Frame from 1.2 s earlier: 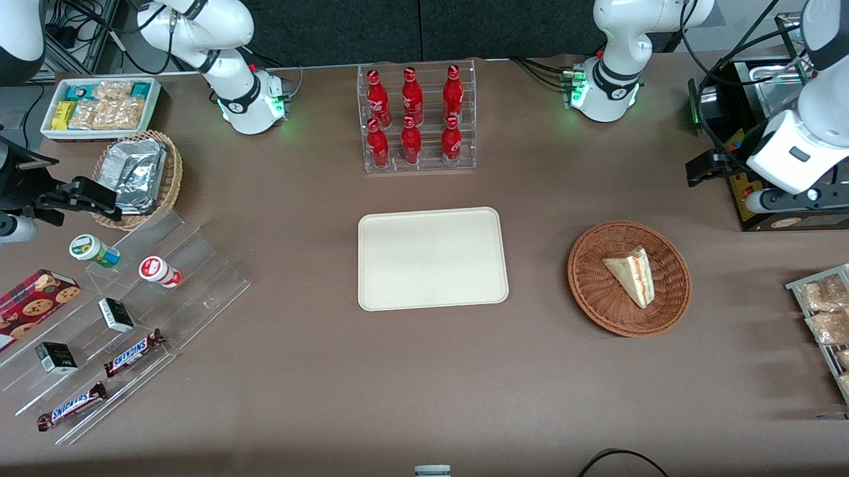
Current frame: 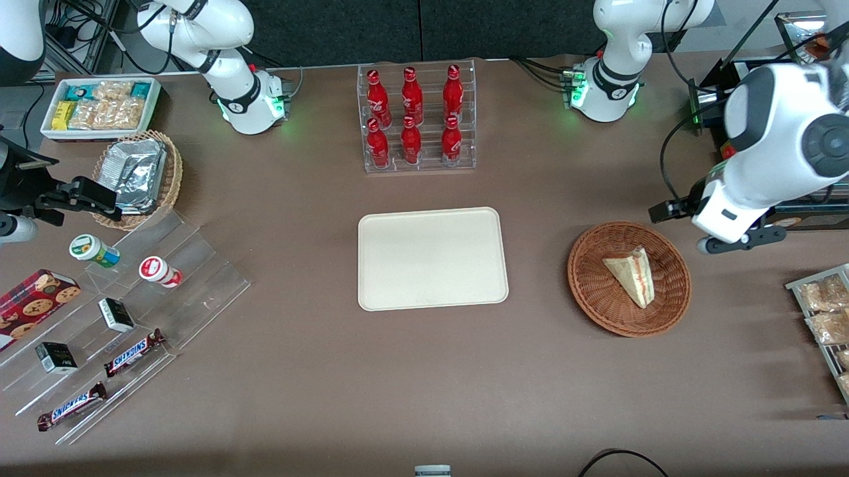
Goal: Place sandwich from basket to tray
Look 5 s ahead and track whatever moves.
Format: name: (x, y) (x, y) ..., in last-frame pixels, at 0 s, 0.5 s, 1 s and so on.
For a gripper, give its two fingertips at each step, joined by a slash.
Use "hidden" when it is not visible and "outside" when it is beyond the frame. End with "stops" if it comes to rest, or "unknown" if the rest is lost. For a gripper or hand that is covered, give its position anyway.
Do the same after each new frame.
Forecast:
triangular sandwich: (633, 274) (633, 274) (633, 274) (633, 274) (633, 274) (620, 273) (586, 273) (530, 271) (464, 268) (439, 257) (433, 253)
gripper: (655, 219)/(698, 210) (644, 245)/(679, 230) (633, 267)/(664, 249) (625, 273)/(654, 255) (623, 270)/(645, 255) (632, 260)/(640, 255) (607, 263)/(612, 259) (528, 255)/(534, 252) (459, 249)/(466, 248) (438, 239)/(444, 239) (432, 236)/(438, 236)

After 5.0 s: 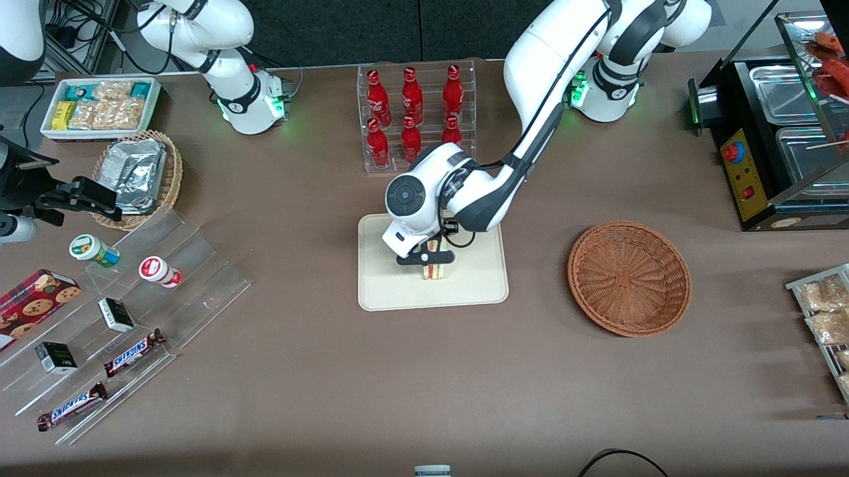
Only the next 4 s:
gripper: (432, 236)/(438, 236) (433, 238)/(439, 237) (427, 240)/(448, 238) (417, 241)/(452, 236) (443, 245)/(481, 235) (500, 255)/(541, 247) (561, 244)/(605, 241) (626, 208)/(673, 207) (682, 173)/(734, 169)

